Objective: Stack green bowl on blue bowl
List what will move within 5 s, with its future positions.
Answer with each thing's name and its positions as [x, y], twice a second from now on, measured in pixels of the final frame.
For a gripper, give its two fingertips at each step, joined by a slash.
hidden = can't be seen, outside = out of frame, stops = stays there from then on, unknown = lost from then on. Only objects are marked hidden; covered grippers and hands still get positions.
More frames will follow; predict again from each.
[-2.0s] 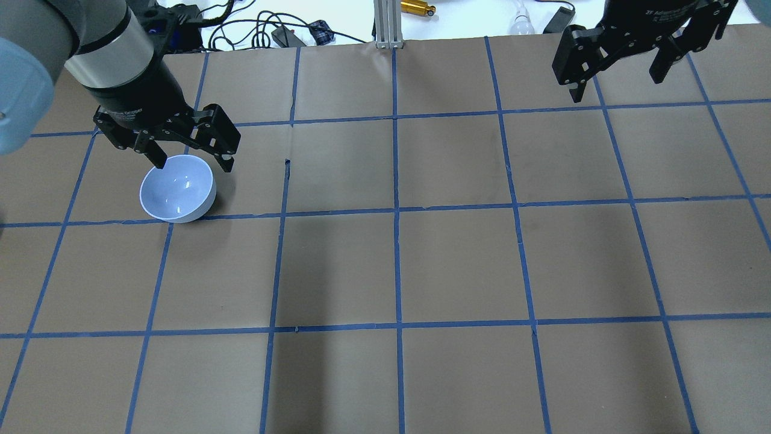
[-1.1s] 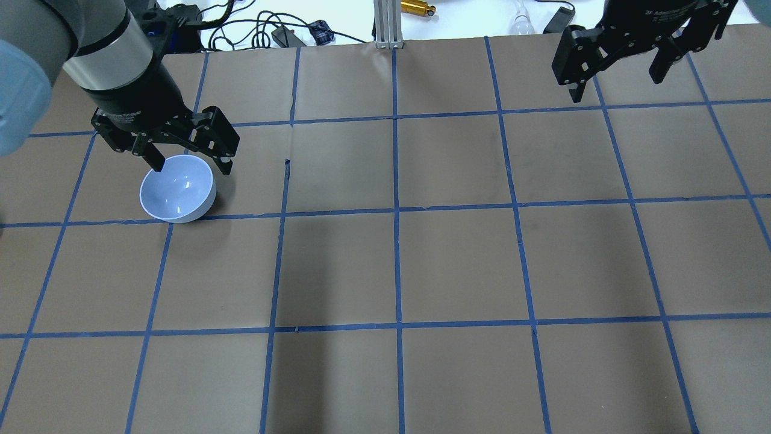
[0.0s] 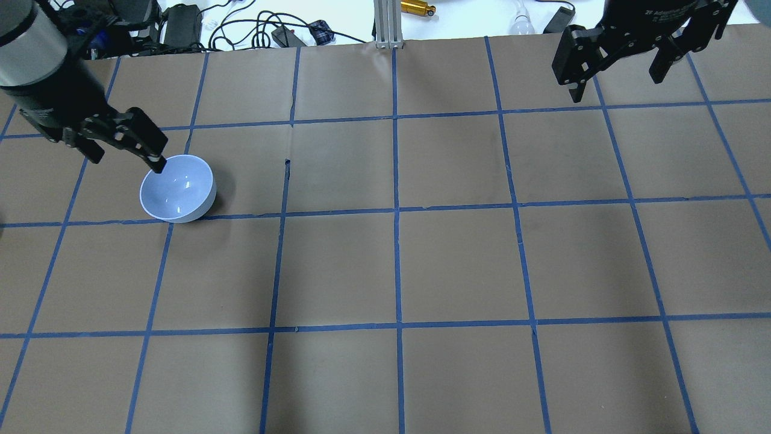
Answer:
robot's left gripper: [109, 163]/[167, 171] [18, 170]/[65, 186] outside outside outside outside outside outside outside outside outside

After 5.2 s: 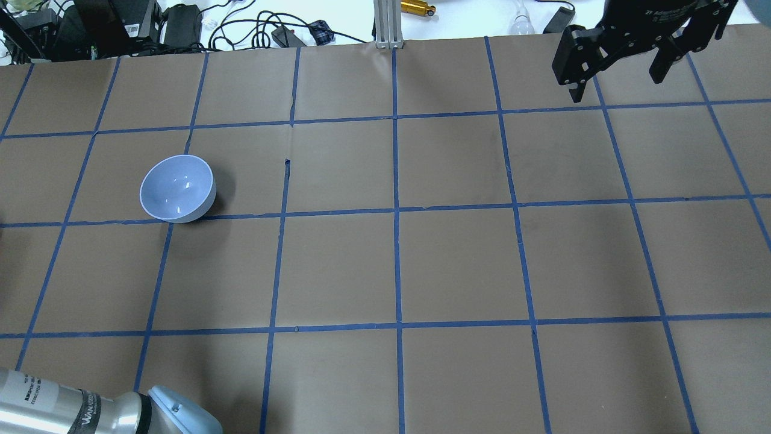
green bowl: hidden hidden hidden hidden hidden hidden hidden [72, 118] [130, 126] [152, 143] [156, 158]
robot's left gripper: outside outside outside outside outside outside outside [67, 158]/[67, 160] [149, 158]/[149, 161] [171, 184]/[171, 186] [170, 195]/[170, 197]

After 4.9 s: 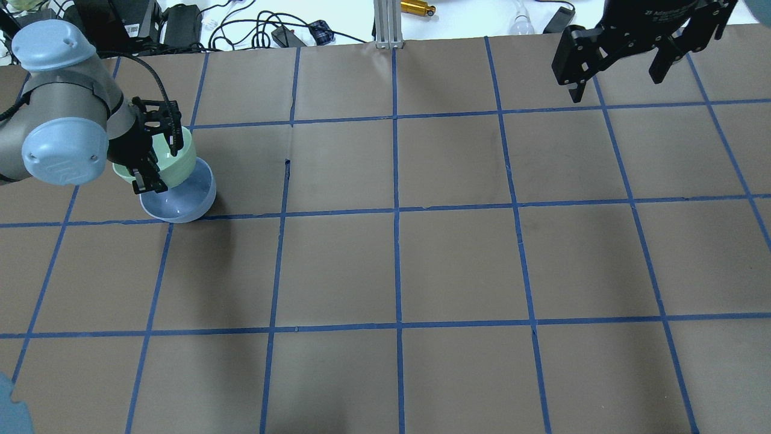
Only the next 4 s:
green bowl: [155, 157] [159, 167] [171, 184] stops
robot's left gripper: [170, 193]/[170, 195] [171, 200]/[172, 202] [172, 190]/[174, 208] [165, 160]/[182, 196] [161, 151]/[205, 171] [161, 152]/[220, 158] [180, 163]/[242, 164] stops

